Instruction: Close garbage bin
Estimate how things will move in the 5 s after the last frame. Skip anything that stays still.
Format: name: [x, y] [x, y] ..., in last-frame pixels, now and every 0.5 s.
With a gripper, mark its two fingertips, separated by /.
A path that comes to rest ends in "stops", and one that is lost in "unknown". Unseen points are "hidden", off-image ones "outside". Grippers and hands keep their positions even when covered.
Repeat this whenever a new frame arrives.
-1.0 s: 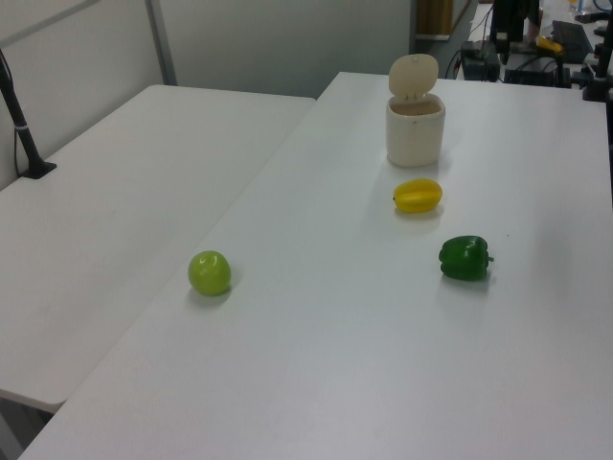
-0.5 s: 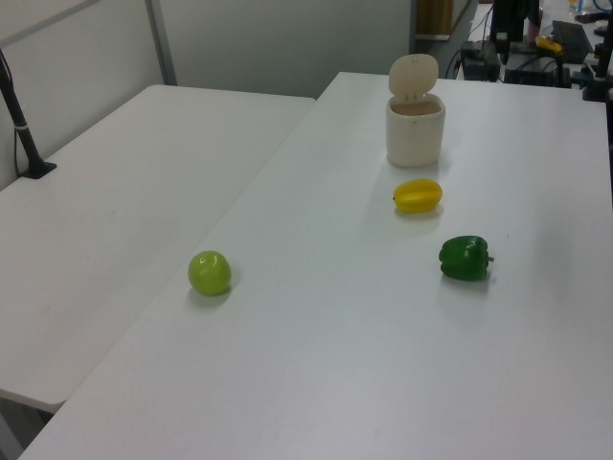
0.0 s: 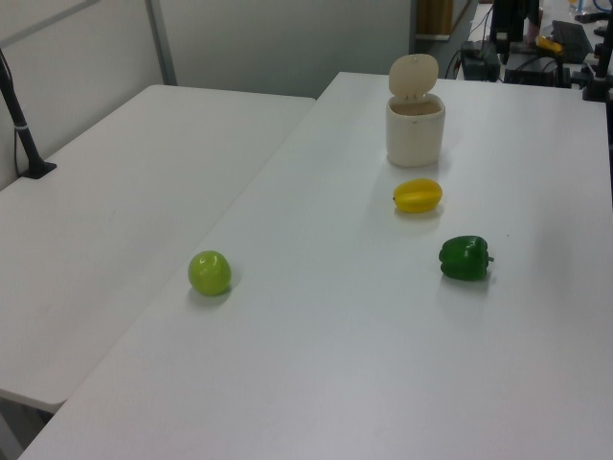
gripper: [517, 41]/[504, 52] [517, 41]/[504, 52] [515, 48]/[507, 55] [507, 39]/[501, 42] [492, 30]/[487, 32] [472, 30]/[467, 31] [444, 32]/[439, 32] [427, 40]/[422, 39] [420, 45]/[417, 45] [414, 49]/[412, 49] [414, 51]/[411, 51]

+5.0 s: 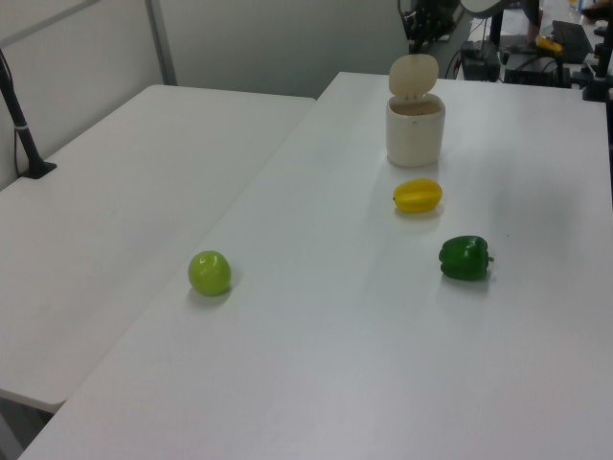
cream garbage bin lid: [414, 77] [415, 81] [416, 94] [415, 104] stops
gripper: [414, 51]/[411, 51] [409, 60]/[407, 60] [410, 90]/[409, 90] [415, 111]/[415, 111] [415, 112]/[415, 112] [415, 113]/[415, 113] [419, 96]/[419, 96] [428, 86]/[428, 86] [443, 87]/[440, 87] [472, 74]/[467, 76] [491, 63]/[479, 69]

